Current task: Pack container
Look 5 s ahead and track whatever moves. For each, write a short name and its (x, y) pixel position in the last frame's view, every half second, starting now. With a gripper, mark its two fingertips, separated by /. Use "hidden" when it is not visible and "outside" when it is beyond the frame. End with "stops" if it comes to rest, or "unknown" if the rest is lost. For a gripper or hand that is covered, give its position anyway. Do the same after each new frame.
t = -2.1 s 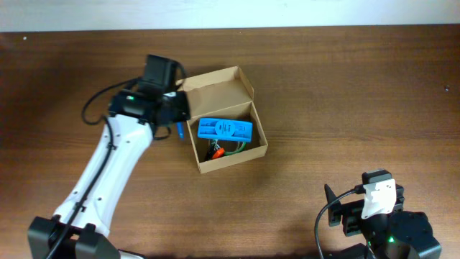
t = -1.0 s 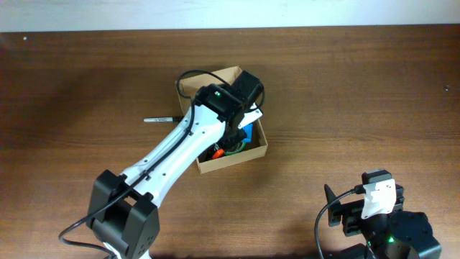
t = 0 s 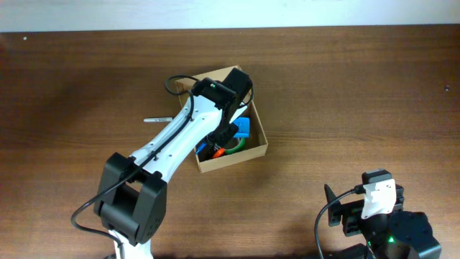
blue pen: (214, 137) (217, 139) hidden hidden hidden hidden (232, 142) stops
white marker with black cap: (165, 119) (165, 119) (165, 119) (165, 119) hidden hidden hidden (165, 119) (165, 119) (160, 118) (154, 116)
robot's left gripper: (211, 136)/(212, 138) (216, 137)/(217, 138) (229, 137)/(230, 138) (229, 144)/(230, 146) (227, 137)/(230, 152) (208, 114)/(223, 139) (147, 114)/(180, 114) (141, 142)/(157, 111) (166, 133)/(162, 103) (167, 124)/(165, 116) (163, 121)/(163, 121)

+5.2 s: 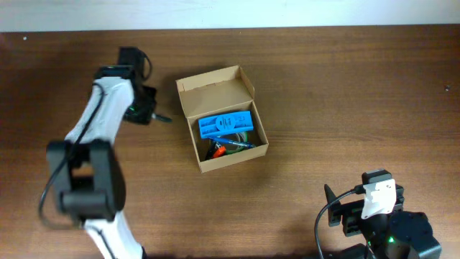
white marker with black cap: (152, 115) (187, 118) (222, 122) hidden hidden hidden hidden hidden (235, 137) stops
robot's left gripper: (148, 115)/(148, 115) (187, 93)/(187, 93) (227, 114)/(227, 113) (231, 131)/(231, 131) (227, 138)/(227, 137) (230, 138)/(231, 137) (230, 135)/(230, 134) (228, 141)/(232, 126) (226, 140)/(230, 123) (182, 143)/(200, 106) (136, 154)/(161, 116)

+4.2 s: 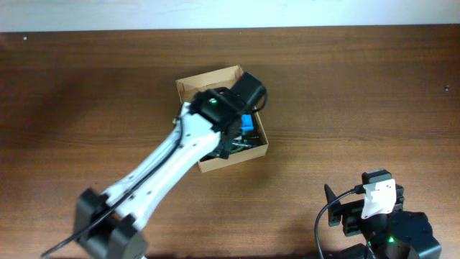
robot's left gripper: (214, 148)/(224, 111) (156, 150)/(180, 114) (134, 155)/(160, 117) (132, 159)/(158, 121) (132, 159)/(158, 121) (129, 132)/(135, 121) (89, 105)/(89, 105) (131, 104)/(131, 104) (154, 106)/(154, 106) (173, 114)/(173, 114) (187, 106)/(187, 106)
robot's right gripper: (326, 186)/(369, 175) (326, 186)/(369, 175) (327, 186)/(369, 175) (326, 181)/(369, 170) (317, 156)/(361, 143) (282, 82)/(307, 74) (294, 72)/(294, 72) (305, 82)/(305, 82) (286, 89)/(286, 89) (257, 88)/(257, 88) (246, 90)/(246, 90)

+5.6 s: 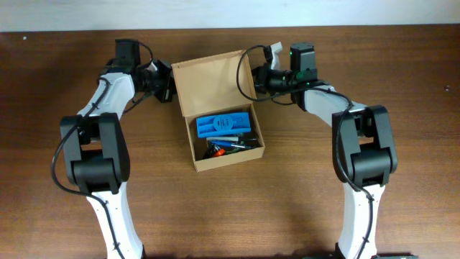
cardboard box with hinged lid: (219, 111) (223, 113) (227, 118) (229, 133) (230, 138) stops
robot's left gripper: (192, 83)/(192, 83) (203, 76)/(203, 76) (209, 84)/(209, 84) (203, 87)/(203, 87) (202, 98)/(202, 98) (180, 92)/(180, 92) (174, 90)/(174, 90) (154, 90)/(187, 76) (160, 78)/(193, 66) (107, 79)/(158, 80) (106, 156)/(154, 158)
robot's right gripper: (239, 78)/(239, 78) (252, 76)/(252, 76) (252, 66)/(252, 66) (242, 94)/(242, 94) (244, 121)/(244, 121) (226, 148)/(226, 148) (224, 151)/(224, 151) (195, 127)/(225, 106) (227, 115)/(259, 93) (287, 125)/(327, 94) (298, 178)/(333, 145)

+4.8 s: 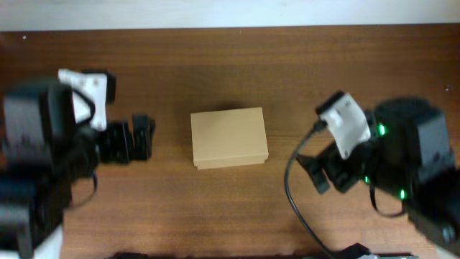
robot's left gripper: (104, 122)/(154, 122) (124, 183)/(166, 190) (129, 182)/(170, 190) (129, 181)/(170, 190) (111, 183)/(155, 184) (114, 180)/(155, 181) (123, 190)/(161, 191) (110, 196)/(149, 192) stops
robot's right gripper: (296, 155)/(334, 122) (296, 203)/(328, 171) (297, 211)/(328, 179) (297, 211)/(328, 179) (297, 211)/(328, 179) (296, 211)/(327, 179) (296, 211)/(327, 179) (296, 211)/(327, 179) (296, 211)/(327, 179) (304, 199)/(339, 176) (309, 198)/(344, 186)

